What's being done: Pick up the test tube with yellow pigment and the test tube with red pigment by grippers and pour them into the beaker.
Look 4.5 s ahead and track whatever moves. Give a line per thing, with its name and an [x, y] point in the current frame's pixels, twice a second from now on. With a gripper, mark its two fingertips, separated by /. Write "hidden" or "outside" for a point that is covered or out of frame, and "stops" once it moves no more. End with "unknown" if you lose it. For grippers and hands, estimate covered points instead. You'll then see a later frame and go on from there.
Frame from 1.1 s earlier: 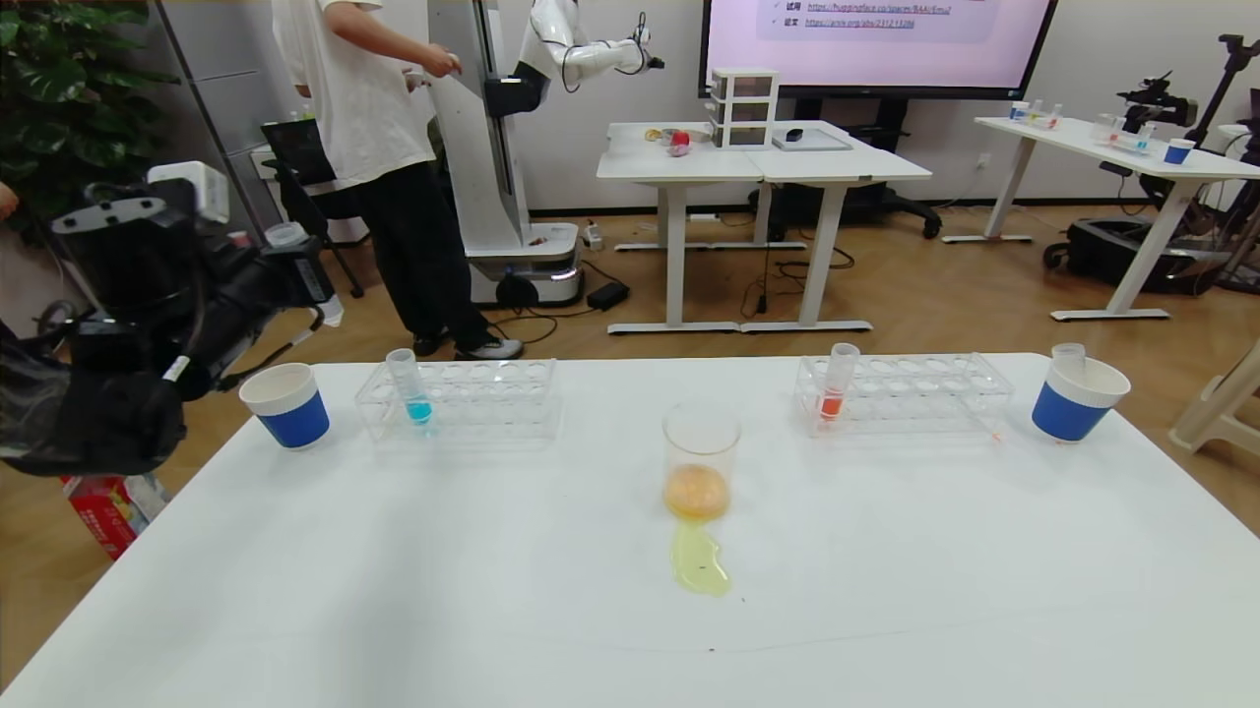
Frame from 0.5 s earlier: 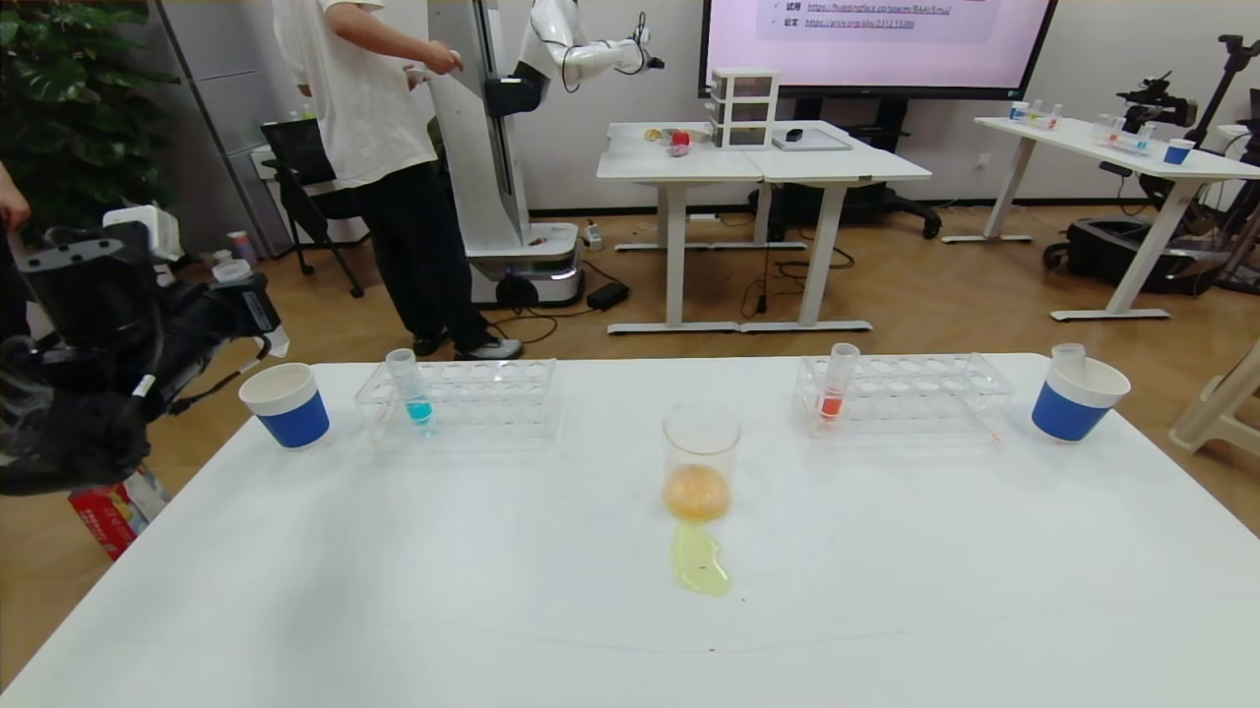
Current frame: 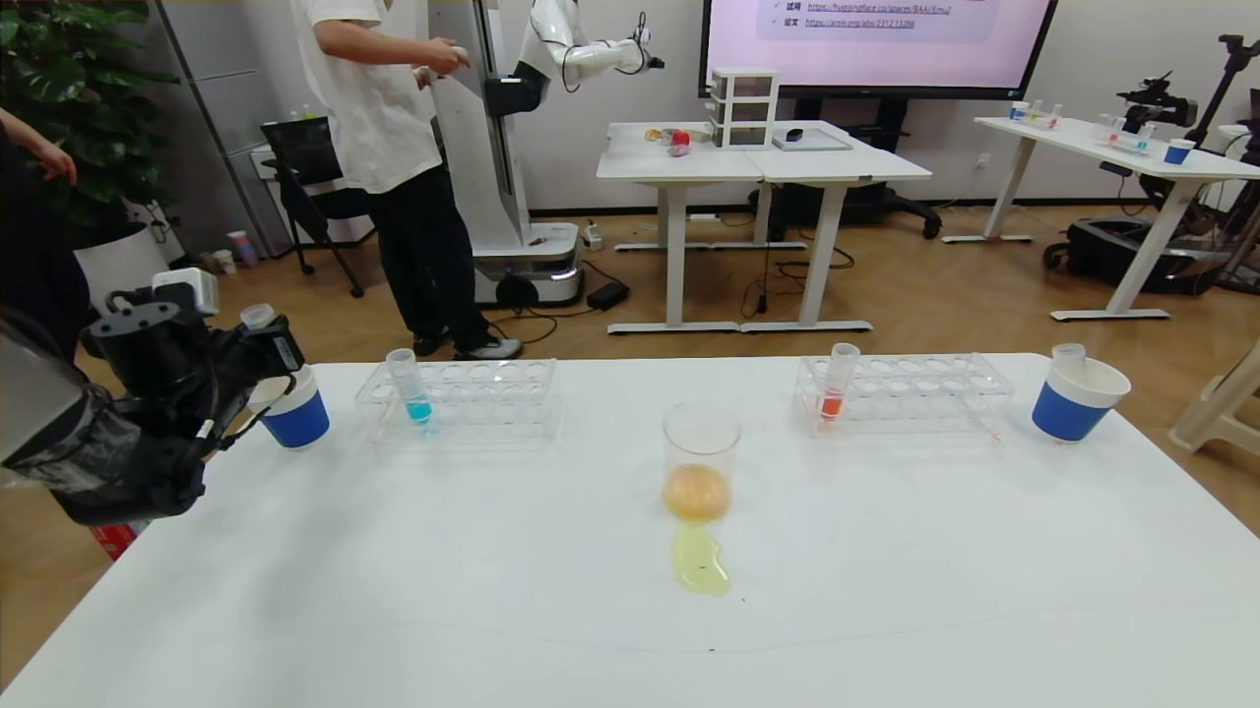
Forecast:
empty clear test tube: [280, 354] [280, 374] [280, 385] hidden hidden hidden [303, 395] stops
robot's left gripper: [260, 322]/[282, 318] [260, 344]/[283, 339] [225, 346]/[311, 329] [315, 281]/[400, 271] [409, 245]/[496, 241] [341, 193]/[449, 195] [78, 199]/[245, 207] outside outside outside

